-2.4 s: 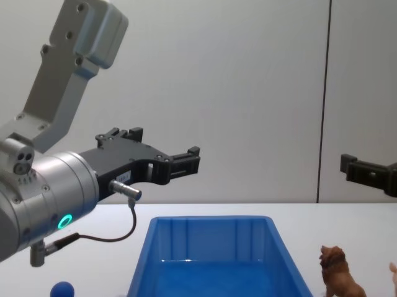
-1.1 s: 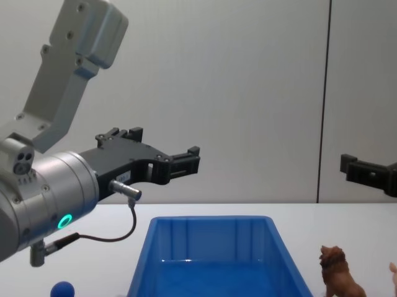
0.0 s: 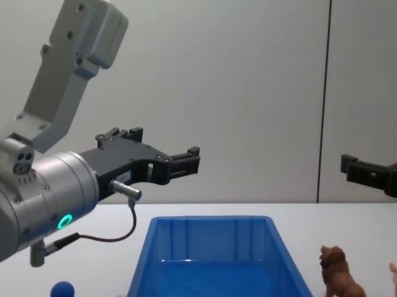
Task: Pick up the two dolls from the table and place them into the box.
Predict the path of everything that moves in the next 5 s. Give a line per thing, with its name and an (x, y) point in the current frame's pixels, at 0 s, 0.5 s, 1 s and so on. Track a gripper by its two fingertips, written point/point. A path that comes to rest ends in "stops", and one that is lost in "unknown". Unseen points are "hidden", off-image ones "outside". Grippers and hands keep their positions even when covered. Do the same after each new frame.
pink toy pig: (395, 280) (395, 280) (395, 280) (395, 280) (395, 280) (395, 280) (392, 255) (363, 218) (300, 189) (195, 266) (197, 266)
right gripper: (346, 165)/(396, 151) (359, 196)/(396, 181) (374, 228)/(396, 213) (387, 263)/(396, 247) (388, 289)/(396, 273) outside (386, 262)/(396, 252) (353, 235)/(369, 225) (287, 204)/(305, 194) (212, 201)/(260, 185) (222, 208)/(276, 191)

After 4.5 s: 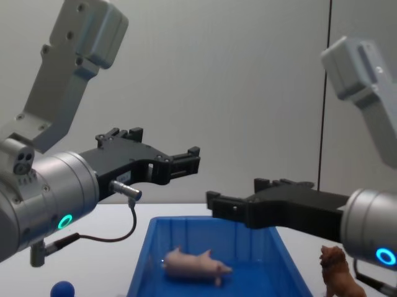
brown toy lion: (341, 277) (341, 277) (341, 277) (341, 277) (341, 277) (339, 271) (335, 257) (306, 245) (260, 234) (247, 251) (243, 276)
right gripper: (212, 201)/(260, 185) (222, 208)/(276, 191) (266, 219)/(324, 202) (301, 250)/(361, 233) (319, 280)/(376, 265) (319, 289)/(363, 278) (323, 278)/(351, 269) (295, 253)/(319, 244) (246, 218)/(275, 208) (257, 213)/(298, 201) (283, 214)/(338, 202)

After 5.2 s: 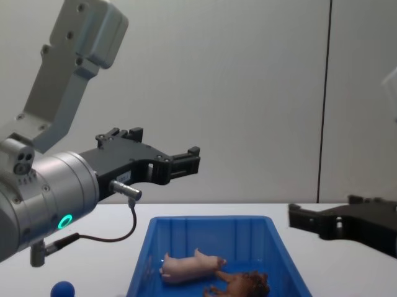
blue gourd-shaped toy: (63, 293) (63, 293) (63, 293) (63, 293) (63, 293) hidden hidden (63, 290) (75, 272) (120, 230) (173, 183)
left gripper: (137, 134)/(195, 158) (126, 139)/(184, 163) (87, 168)/(147, 190) (58, 210)/(119, 229) (43, 240)/(104, 256) (37, 260)/(95, 274) (38, 275)/(86, 286) (51, 282)/(79, 288) (65, 261)/(87, 265) (109, 217)/(133, 221) (160, 169)/(187, 173)
right gripper: (293, 214)/(354, 202) (317, 211)/(381, 199) (324, 210)/(388, 198) (326, 210)/(390, 197) stops

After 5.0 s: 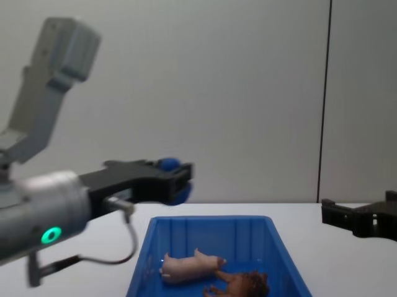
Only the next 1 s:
blue gourd-shaped toy: (173, 183) (177, 286) (175, 286)
left gripper: (160, 169)/(187, 173) (202, 139)/(249, 152) (212, 131)/(270, 145)

